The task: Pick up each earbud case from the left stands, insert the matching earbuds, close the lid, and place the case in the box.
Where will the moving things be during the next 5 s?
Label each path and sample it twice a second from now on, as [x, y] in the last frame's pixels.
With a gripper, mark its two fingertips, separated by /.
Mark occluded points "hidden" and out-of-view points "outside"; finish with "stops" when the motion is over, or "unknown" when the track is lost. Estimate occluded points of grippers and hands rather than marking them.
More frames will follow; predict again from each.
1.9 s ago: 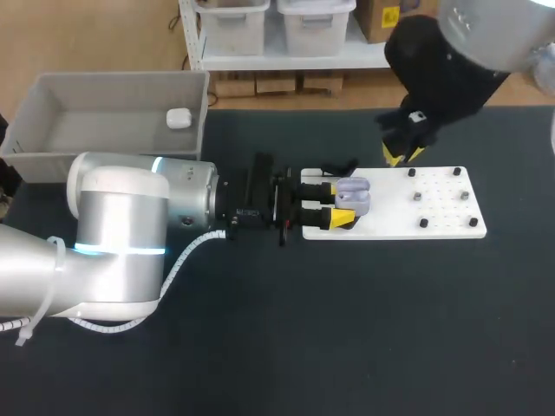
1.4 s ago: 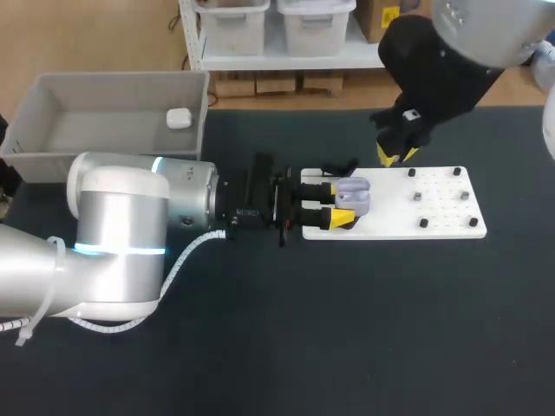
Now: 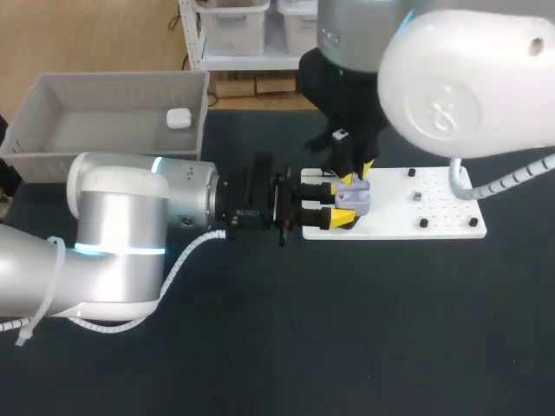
purple earbud: [356, 181] [353, 187] [351, 188] [349, 190] [351, 191] [349, 192] [349, 193] [349, 194] stops
robot's right gripper: [348, 181]/[357, 175] [346, 189]/[355, 183] [342, 189]/[351, 184] [342, 191]/[351, 186] [345, 192]/[354, 187] [342, 192]/[351, 188] [342, 194]/[350, 189] [342, 195]/[351, 191] [342, 196]/[351, 192] [328, 197]/[352, 183] [333, 164]/[384, 144]

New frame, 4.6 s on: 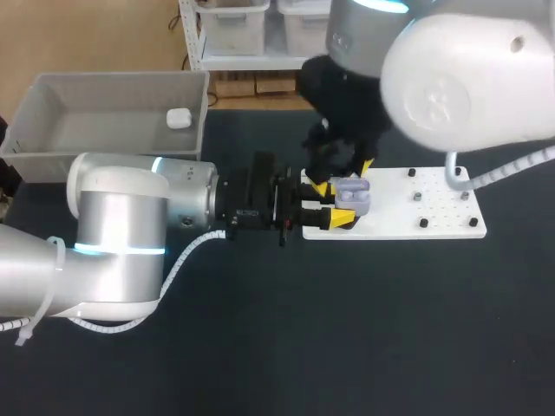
purple earbud case: [352, 198] [352, 198] [352, 198] [352, 198] [352, 198] [352, 198] [352, 198] [352, 200] [352, 202] [341, 186] [281, 140]
robot's left gripper: [353, 200]/[353, 213] [353, 200]/[353, 213] [353, 200]/[353, 213] [353, 200]/[353, 213] [353, 200]/[353, 213] [353, 200]/[353, 213] [353, 200]/[353, 213] [353, 200]/[353, 213] [353, 200]/[353, 213] [353, 195]/[354, 207] [283, 135]/[285, 148]
robot's right gripper: [324, 192]/[355, 175] [335, 157]/[387, 138] [343, 134]/[398, 115] [352, 131]/[410, 116] [353, 144]/[410, 133] [356, 154]/[410, 147] [356, 170]/[408, 162] [354, 183]/[407, 174] [358, 146]/[415, 130] [382, 163]/[442, 142] [383, 166]/[443, 144]

